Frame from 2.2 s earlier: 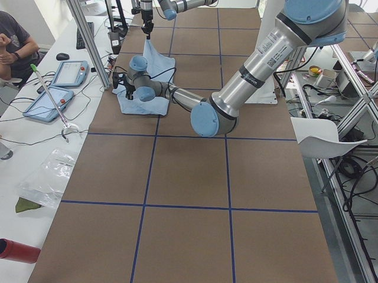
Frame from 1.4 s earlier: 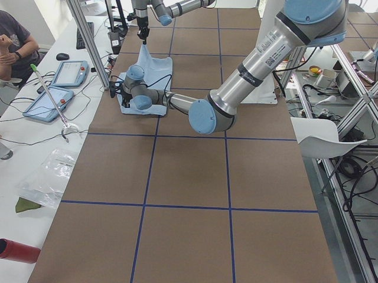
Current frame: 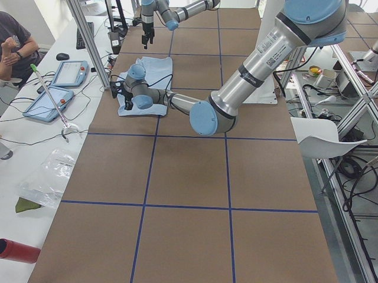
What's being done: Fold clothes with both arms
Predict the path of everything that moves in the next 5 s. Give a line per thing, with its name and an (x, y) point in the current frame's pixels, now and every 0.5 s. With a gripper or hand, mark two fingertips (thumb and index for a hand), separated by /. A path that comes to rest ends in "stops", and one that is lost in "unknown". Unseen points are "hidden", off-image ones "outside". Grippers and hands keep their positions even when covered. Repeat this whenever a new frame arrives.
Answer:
light blue shirt: (146, 86) (146, 86) (146, 86) (146, 86) (148, 85) (160, 80) (171, 75) (183, 71) (194, 70) (205, 69) (208, 68)
hand on the left: (11, 40)/(15, 44) (13, 40)/(18, 45) (15, 40)/(21, 46) (21, 47)/(26, 53) (32, 68)/(36, 72) outside outside outside outside outside outside
robot's left gripper: (126, 109)/(123, 96) (127, 109)/(124, 96) (127, 110)/(124, 96) (128, 111)/(125, 97) (128, 111)/(125, 98) (128, 110)/(125, 97) (130, 111)/(127, 97) (134, 110)/(131, 96) (136, 111)/(134, 96) (147, 105)/(145, 91) (179, 91)/(173, 78)
robot's right gripper: (146, 49)/(151, 44) (160, 56)/(164, 51) (167, 60)/(170, 55) (170, 61)/(172, 59) (171, 60)/(171, 60) (178, 55)/(178, 54) (197, 50)/(197, 50) (230, 51)/(230, 51) (248, 52)/(247, 51) (229, 49)/(229, 46) (202, 41)/(204, 38)

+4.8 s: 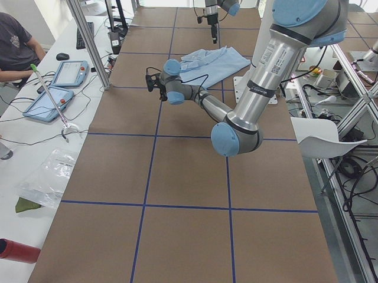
light blue shirt: (208, 68) (208, 68) (208, 68) (208, 68) (208, 68) (208, 68) (201, 71) (190, 77) (179, 83) (173, 86) (172, 87)
robot's left gripper: (163, 98)/(160, 84) (189, 88)/(183, 77) (194, 93)/(187, 83) (195, 96)/(189, 87) (194, 95)/(190, 88) (192, 91)/(192, 90) (181, 89)/(181, 89) (153, 94)/(153, 94) (131, 91)/(131, 91) (127, 89)/(127, 88) (128, 95)/(127, 83)
robot's right gripper: (214, 43)/(215, 41) (194, 41)/(196, 38) (189, 41)/(190, 38) (189, 41)/(190, 38) (189, 41)/(190, 38) (189, 40)/(190, 37) (188, 39)/(189, 36) (187, 38)/(188, 36) (185, 39)/(186, 37) stops

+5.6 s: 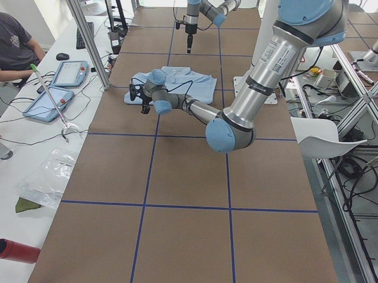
robot's left gripper: (142, 112)/(141, 98) (158, 115)/(156, 101) (162, 117)/(160, 103) (162, 118)/(160, 104) (163, 118)/(161, 104) (164, 118)/(162, 104) (168, 114)/(165, 101) (168, 111)/(166, 98) (171, 108)/(169, 94) (189, 101)/(185, 89) (206, 101)/(202, 89)
robot's right gripper: (189, 53)/(189, 48) (196, 70)/(195, 63) (201, 79)/(198, 71) (203, 82)/(200, 73) (203, 82)/(200, 72) (201, 79)/(198, 70) (198, 68)/(195, 59) (195, 61)/(191, 52) (190, 59)/(187, 50) (192, 56)/(190, 48) (196, 57)/(195, 50)

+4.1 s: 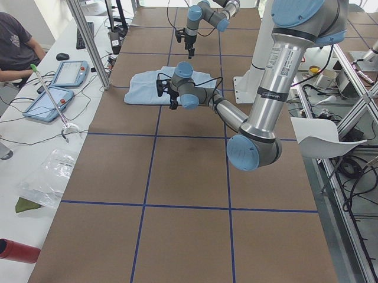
robot's left gripper: (173, 107)/(171, 94) (192, 101)/(188, 88) (207, 101)/(204, 90) (209, 106)/(206, 96) (210, 105)/(207, 96) (211, 105)/(208, 97) (210, 103)/(209, 99) stops
robot's right gripper: (190, 58)/(187, 50) (193, 55)/(191, 48) (196, 57)/(195, 50) (197, 58)/(196, 51) (197, 58)/(196, 51) (197, 57)/(196, 51) (197, 57)/(196, 51) (198, 58)/(197, 52) (207, 68)/(209, 62) (207, 76)/(215, 70) (206, 79)/(214, 74)

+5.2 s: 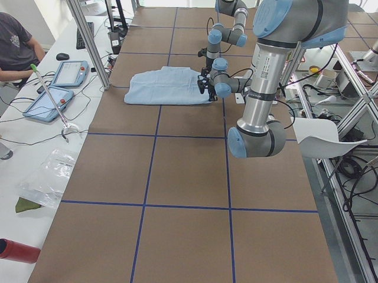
light blue shirt: (171, 87) (171, 87) (171, 87) (171, 87) (171, 87) (172, 87) (174, 86) (179, 85) (186, 85) (192, 84) (197, 84)
robot's left gripper: (210, 101)/(210, 100) (210, 101)/(210, 101) (210, 101)/(210, 101) (210, 102)/(210, 101) (210, 102)/(210, 102) (210, 101)/(210, 101) (211, 96)/(210, 95) (215, 88)/(215, 88) (223, 84)/(223, 84) (236, 81)/(236, 81) (233, 75)/(233, 74)
robot's right gripper: (205, 80)/(214, 75) (208, 83)/(216, 78) (209, 83)/(216, 78) (210, 83)/(215, 80) (211, 82)/(213, 80) (212, 81)/(212, 81) (213, 76)/(213, 76) (218, 71)/(218, 71) (227, 63)/(227, 63) (232, 56)/(232, 56) (224, 55)/(224, 55)

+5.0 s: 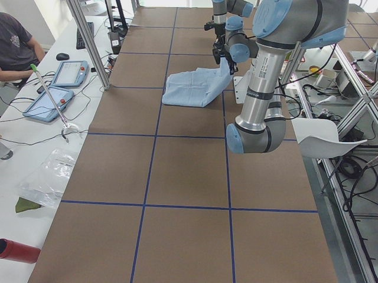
light blue shirt: (197, 84) (195, 85) (193, 86) (190, 87) (188, 87) stops
robot's left gripper: (232, 74)/(232, 74) (226, 76)/(226, 76) (213, 78)/(213, 78) (193, 82)/(193, 82) (178, 86)/(178, 86) (167, 92)/(167, 92) (166, 96)/(165, 92) (165, 99)/(163, 88) (166, 106)/(165, 93) (162, 121)/(163, 107) (156, 151)/(161, 136)
robot's right gripper: (224, 55)/(224, 55) (220, 57)/(220, 57) (207, 56)/(207, 56) (188, 60)/(188, 60) (176, 67)/(176, 66) (172, 71)/(172, 71) (169, 72)/(173, 70) (162, 67)/(170, 63) (158, 50)/(164, 45) (161, 31)/(162, 25) (168, 16)/(167, 11)

